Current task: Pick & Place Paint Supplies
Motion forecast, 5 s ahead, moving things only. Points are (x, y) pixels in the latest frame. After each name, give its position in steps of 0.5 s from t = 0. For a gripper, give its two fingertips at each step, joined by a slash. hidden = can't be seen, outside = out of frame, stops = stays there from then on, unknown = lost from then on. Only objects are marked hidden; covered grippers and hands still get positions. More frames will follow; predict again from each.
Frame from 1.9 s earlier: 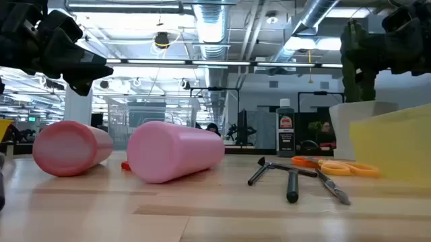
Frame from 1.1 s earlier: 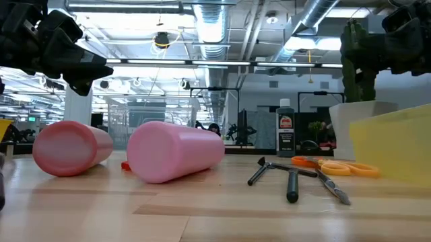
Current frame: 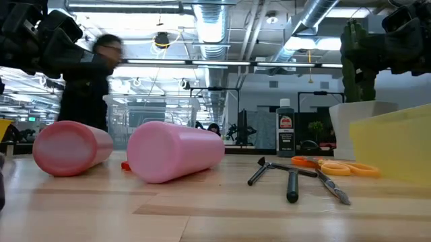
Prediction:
robot's left gripper: (112, 73)/(106, 65) (113, 72)/(107, 64) (115, 13)/outside outside outside outside outside outside outside outside outside
robot's right gripper: (357, 45)/(343, 55) (357, 45)/(343, 55) (349, 52)/(338, 58) (340, 47)/(332, 55) outside outside/(347, 7) outside outside outside (219, 29)/(225, 34) (253, 70)/(259, 72)

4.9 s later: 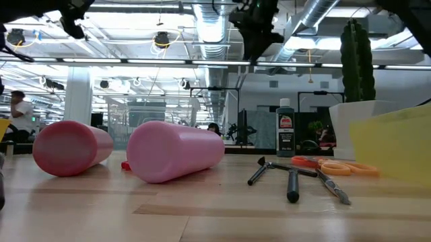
black paint bottle with white cap: (286, 130) (286, 130) (286, 130) (285, 130) (285, 130) (286, 130) (286, 130) (286, 128) (277, 113) (254, 82) (244, 68)
robot's left gripper: outside outside outside outside outside outside outside outside outside outside (241, 15)/(252, 9)
robot's right gripper: (248, 64)/(253, 66) (263, 76)/(272, 78) (275, 98)/(283, 98) (276, 99)/(285, 99) (279, 100)/(288, 100) (279, 103)/(287, 104) (280, 103)/(287, 104) (282, 103)/(286, 103) (273, 80)/(277, 82) (256, 46)/(260, 50) (254, 39)/(258, 44)

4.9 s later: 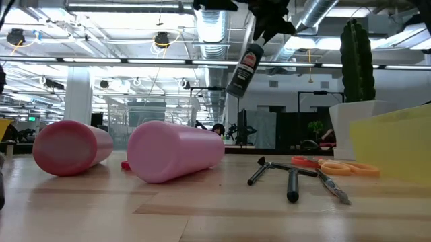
black paint bottle with white cap: (246, 69) (239, 64) (232, 59) (228, 56) (227, 55) (227, 55) (226, 64) (224, 80) (220, 96) (213, 113) (215, 118)
robot's left gripper: (238, 9)/(249, 2) (242, 26)/(254, 23) (238, 34)/(250, 32) (235, 39)/(247, 37) (234, 40)/(246, 38) (235, 41)/(244, 39) (228, 51)/(238, 48) (239, 62)/(249, 56) (220, 80)/(228, 75) (218, 98)/(225, 94) (215, 103)/(223, 98)
robot's right gripper: (254, 40)/(259, 44) (250, 34)/(255, 39) (246, 30)/(251, 35) (242, 25)/(246, 31) (242, 25)/(246, 31) (241, 24)/(246, 31) (235, 3)/(242, 18) outside outside outside outside

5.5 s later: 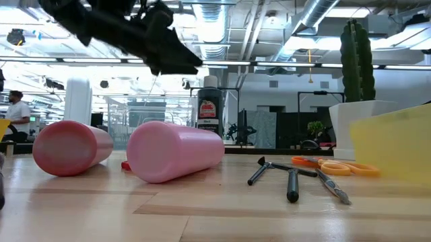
black paint bottle with white cap: (210, 120) (210, 120) (210, 120) (210, 120) (201, 104) (191, 87) (182, 70) (179, 102) (177, 121) (175, 126) (174, 126)
robot's left gripper: (198, 72)/(202, 65) (203, 63)/(203, 58) (209, 81)/(209, 77) (212, 87)/(213, 84) (210, 88)/(211, 86) (186, 48)/(190, 45) (172, 49)/(177, 47) (177, 81)/(181, 81) (173, 99)/(178, 99) (173, 104)/(177, 104) (171, 105)/(176, 105)
robot's right gripper: outside outside outside outside outside outside outside stops

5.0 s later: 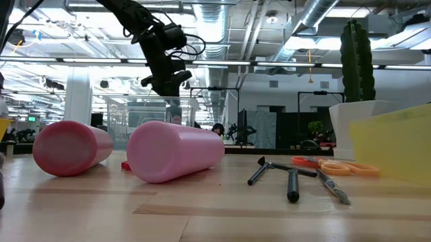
red paint bottle: (75, 148) (75, 148) (75, 148) (75, 148) (75, 148) (75, 148) (75, 148) (75, 148) (67, 147) (94, 112) (139, 63)
robot's left gripper: (171, 105)/(176, 105) (168, 100)/(180, 101) (170, 45)/(179, 38) (138, 43)/(152, 26) (100, 53)/(126, 38) (61, 109)/(103, 100) (75, 138)/(117, 131) (84, 153)/(120, 148) (92, 158)/(108, 155) (117, 118)/(129, 113) (146, 39)/(151, 30)
robot's right gripper: outside/(253, 0) outside outside/(258, 5) outside/(262, 9) outside/(261, 8) outside/(260, 6) outside/(261, 7) outside/(264, 12) stops

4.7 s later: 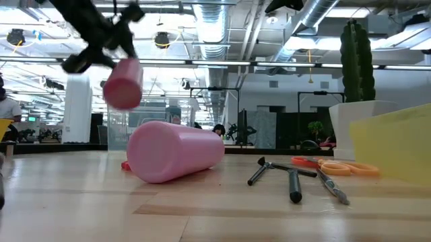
red paint bottle: (125, 83) (152, 46) (153, 70) (149, 101) (146, 115) (143, 122) (142, 125) (144, 125) stops
robot's left gripper: (134, 78)/(142, 71) (150, 22)/(154, 15) (150, 42)/(155, 40) (155, 73)/(161, 73) (146, 85)/(152, 85) (140, 94)/(147, 94) (145, 98)/(151, 98) (149, 101)/(155, 101) (147, 101)/(157, 101) (147, 87)/(156, 87) (158, 42)/(164, 36)

